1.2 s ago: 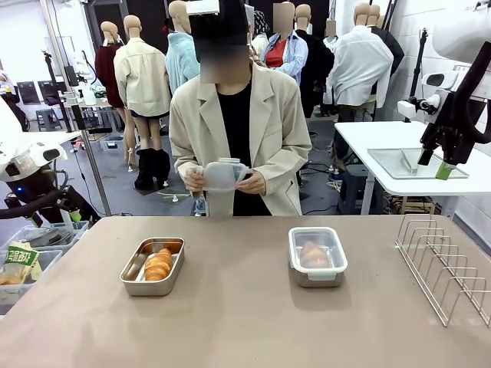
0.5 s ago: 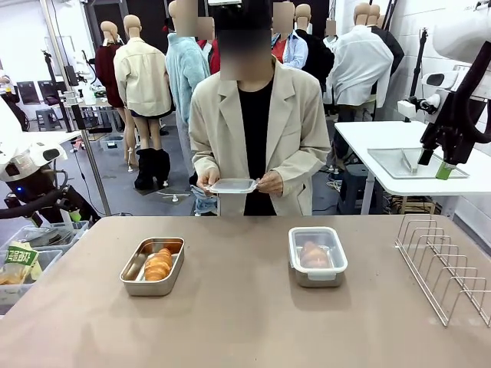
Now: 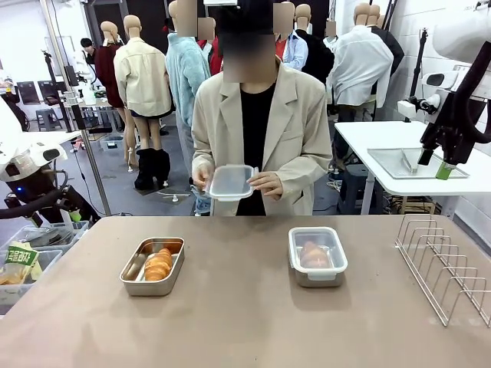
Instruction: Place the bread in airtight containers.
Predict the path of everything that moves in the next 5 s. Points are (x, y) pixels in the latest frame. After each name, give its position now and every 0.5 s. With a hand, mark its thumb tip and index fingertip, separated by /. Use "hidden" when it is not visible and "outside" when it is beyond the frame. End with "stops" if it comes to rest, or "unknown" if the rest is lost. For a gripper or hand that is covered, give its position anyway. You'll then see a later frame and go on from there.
clear plastic lid with white rim: (231, 182) (170, 210) (147, 255) (150, 257) stops
hand on the left: (206, 178)/(204, 188) (152, 205)/(140, 212) (125, 253)/(109, 260) (128, 254)/(112, 261) (130, 260)/(117, 275) (137, 260)/(121, 278) (146, 268)/(134, 286) (155, 277)/(147, 294) (153, 274)/(139, 284) (160, 203)/(151, 207) outside
hand on the right: (252, 176)/(248, 182) (195, 205)/(201, 213) (169, 250)/(181, 258) (170, 252)/(183, 260) (169, 258)/(174, 273) (167, 260)/(173, 278) (162, 250)/(162, 263) (156, 240)/(152, 248) (166, 232)/(160, 248) (293, 196)/(296, 202) outside

